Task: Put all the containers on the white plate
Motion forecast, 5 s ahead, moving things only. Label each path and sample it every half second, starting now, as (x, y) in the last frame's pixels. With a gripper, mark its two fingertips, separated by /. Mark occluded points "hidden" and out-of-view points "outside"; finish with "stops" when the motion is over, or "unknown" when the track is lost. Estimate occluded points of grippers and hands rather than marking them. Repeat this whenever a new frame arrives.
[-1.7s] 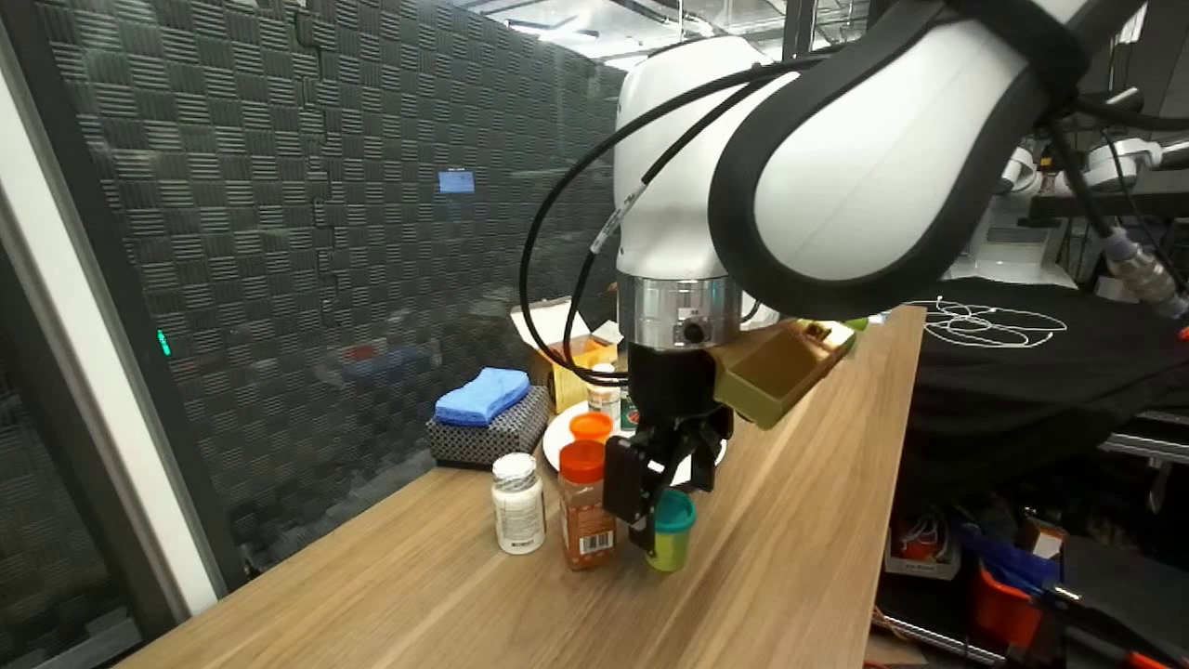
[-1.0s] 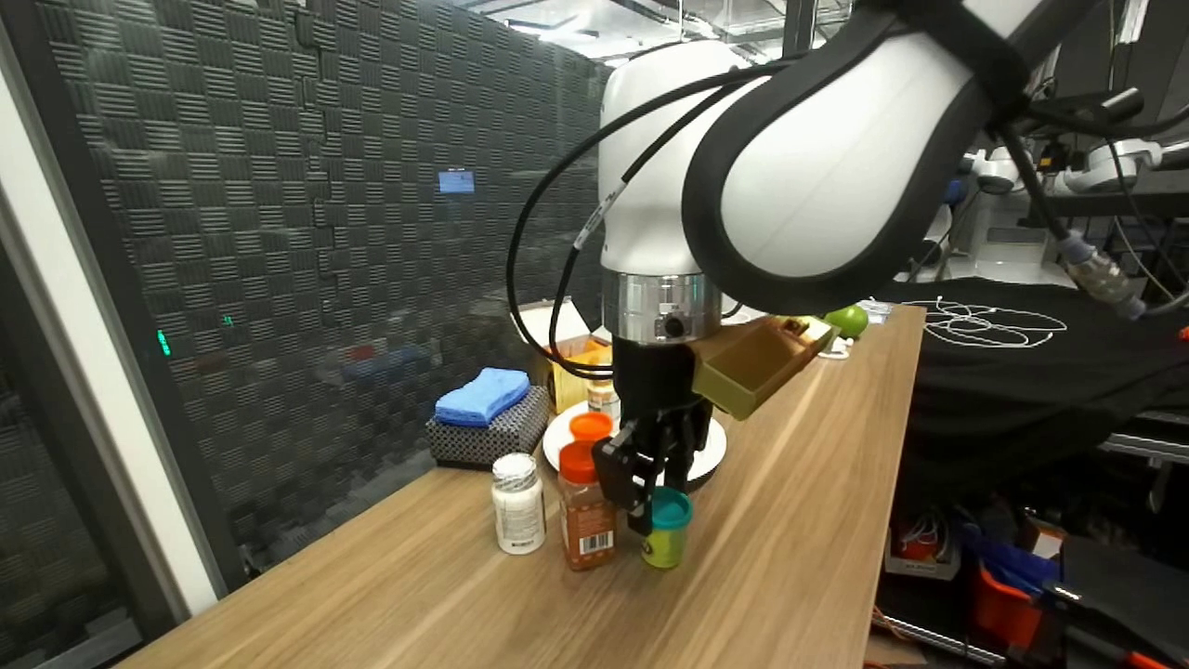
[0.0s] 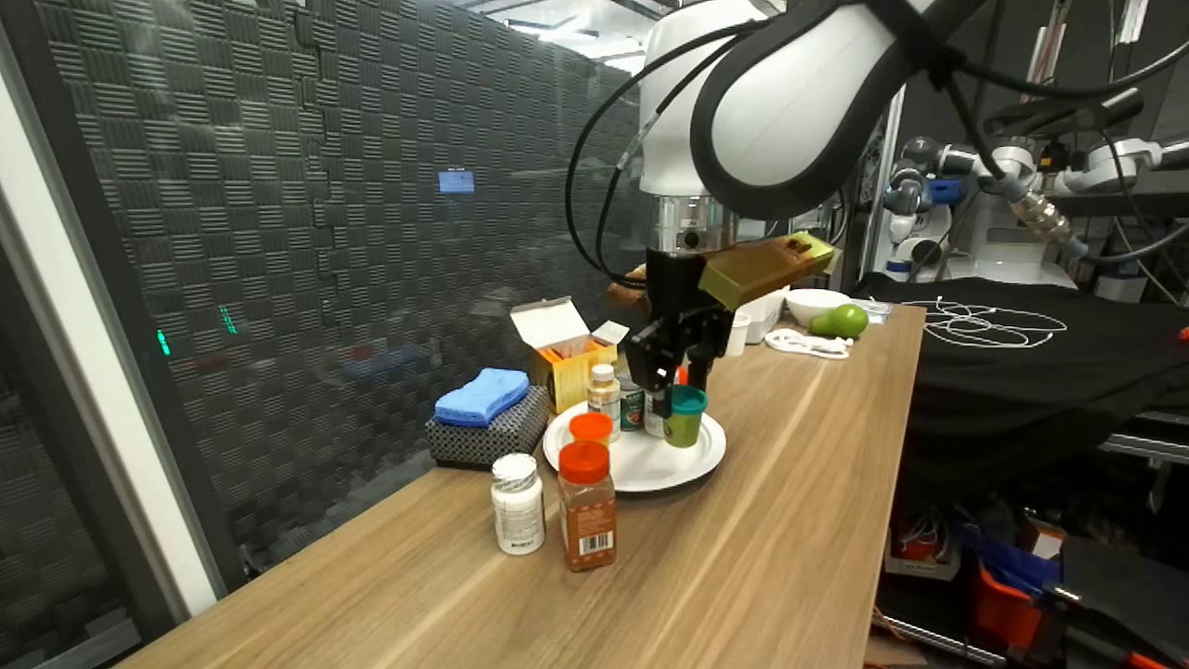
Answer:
gripper: (693, 397)/(664, 414) (695, 399)/(665, 413) (694, 411)/(662, 421) (701, 394)/(644, 412) (687, 359)/(618, 373) (660, 364)/(580, 380) (647, 387)/(563, 410) (632, 413)/(547, 439) (641, 424)/(556, 453) (634, 451)/(548, 483) (608, 459)/(551, 480)

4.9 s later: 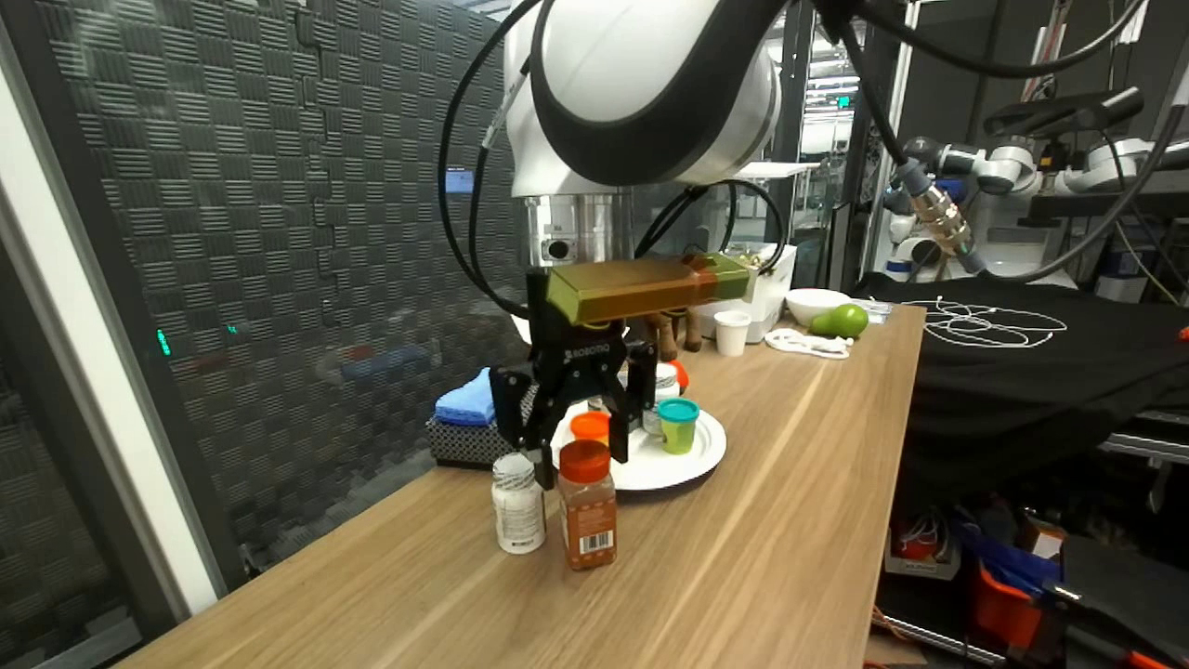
spice jar with red lid: (587, 505) (592, 469) (597, 433) (624, 409) (639, 409) stops
gripper: (617, 458)/(547, 484) (600, 459)/(555, 474) (606, 397)/(560, 408) (652, 369)/(610, 377) (668, 378)/(630, 384) (646, 372)/(609, 374) (650, 372)/(615, 375) (654, 365)/(603, 369) (625, 306)/(550, 312) (600, 379)/(519, 403) (573, 426)/(491, 461)

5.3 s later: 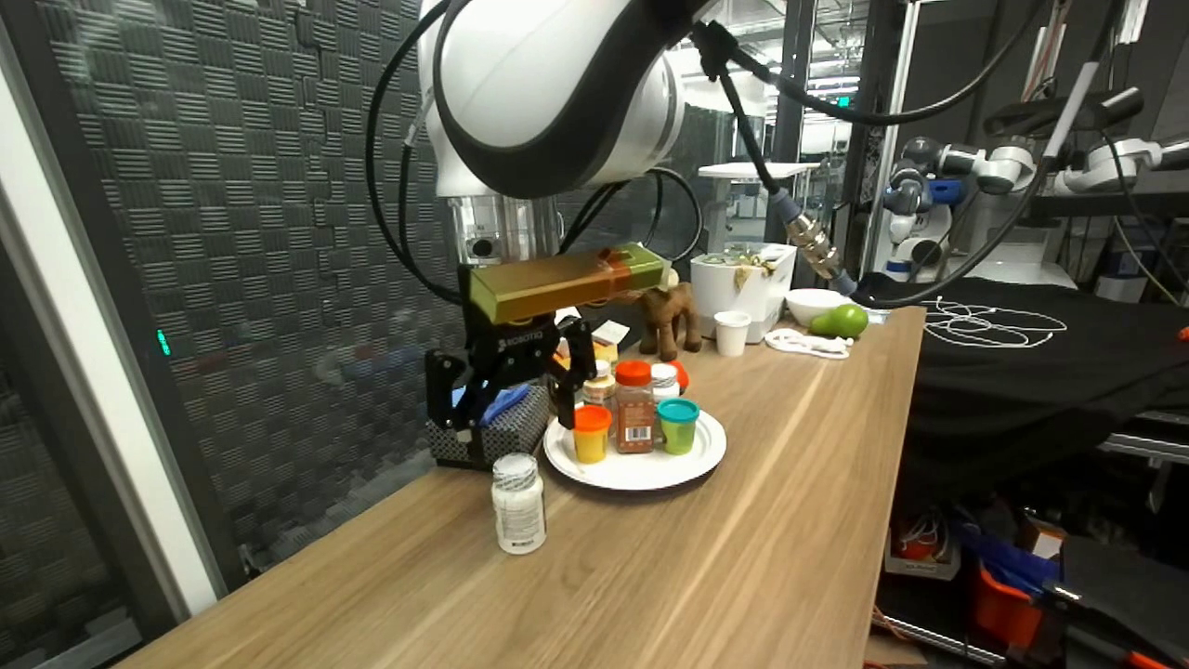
white pill bottle: (518, 504) (518, 503) (522, 492) (527, 422) (591, 384) (630, 397) (637, 415) (634, 435) (621, 435) stops
gripper: (564, 426)/(482, 460) (570, 450)/(492, 487) (545, 461)/(506, 479) (547, 393)/(508, 406) (618, 352)/(583, 359) (654, 374)/(621, 379) (661, 391)/(629, 397) (655, 414)/(624, 420) (635, 410)/(604, 417) (654, 406)/(600, 419) (665, 314)/(597, 310)

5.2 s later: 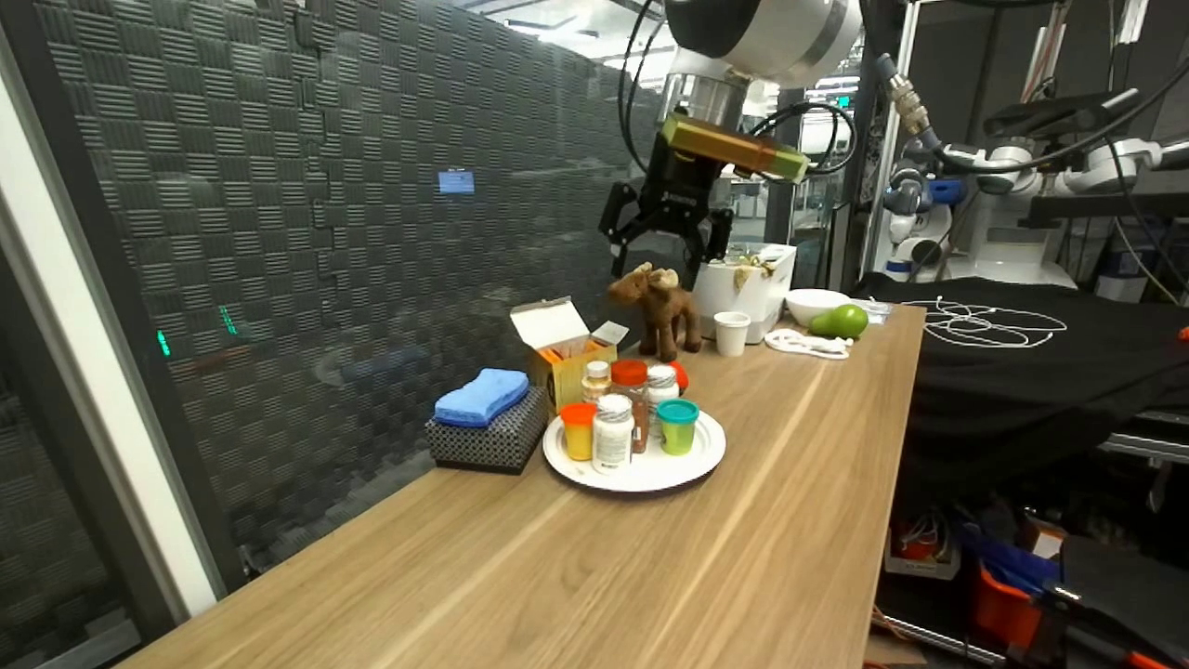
red toy strawberry: (674, 377) (674, 377) (674, 377) (674, 377) (674, 377) (674, 358) (674, 340) (675, 334) (679, 357) (682, 379) (679, 401)
gripper: (685, 291)/(620, 280) (719, 307)/(660, 293) (707, 335)/(650, 320) (704, 360)/(648, 349) (702, 381)/(645, 373) (680, 390)/(650, 387) (687, 362)/(658, 356) (688, 352)/(656, 344) (674, 371)/(639, 363) (693, 390)/(656, 384) (708, 424)/(672, 423)

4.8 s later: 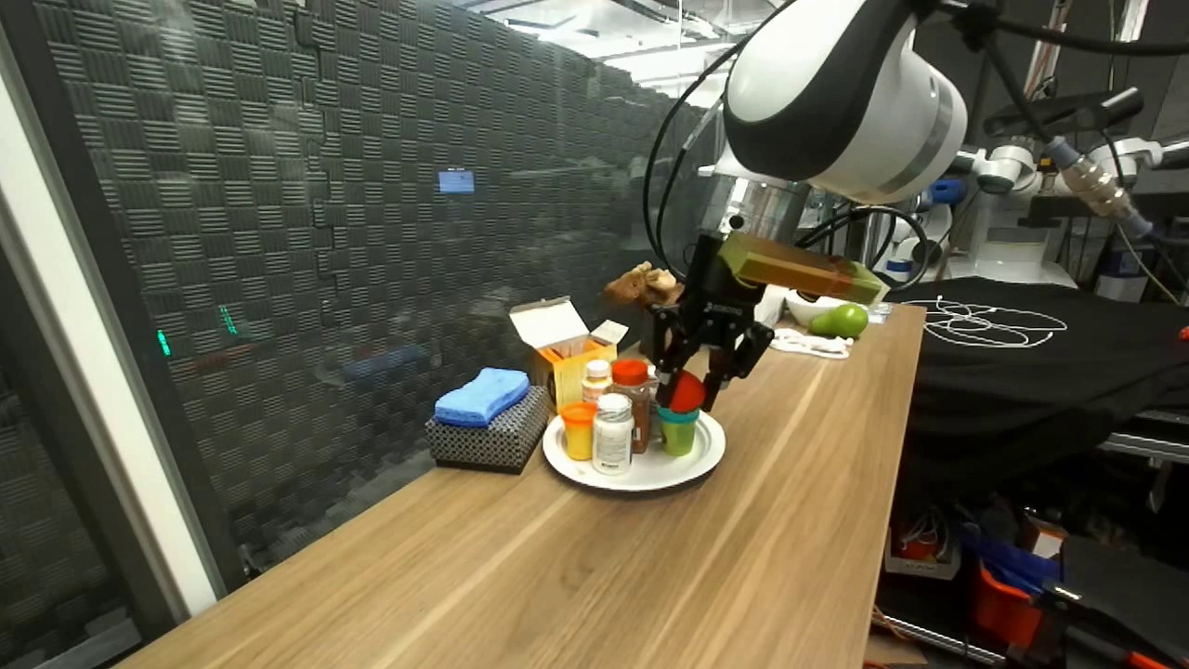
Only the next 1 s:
red toy strawberry: (684, 392) (672, 415) (660, 439)
gripper: (701, 409)/(665, 406) (708, 442)/(673, 443) (683, 448)/(648, 451)

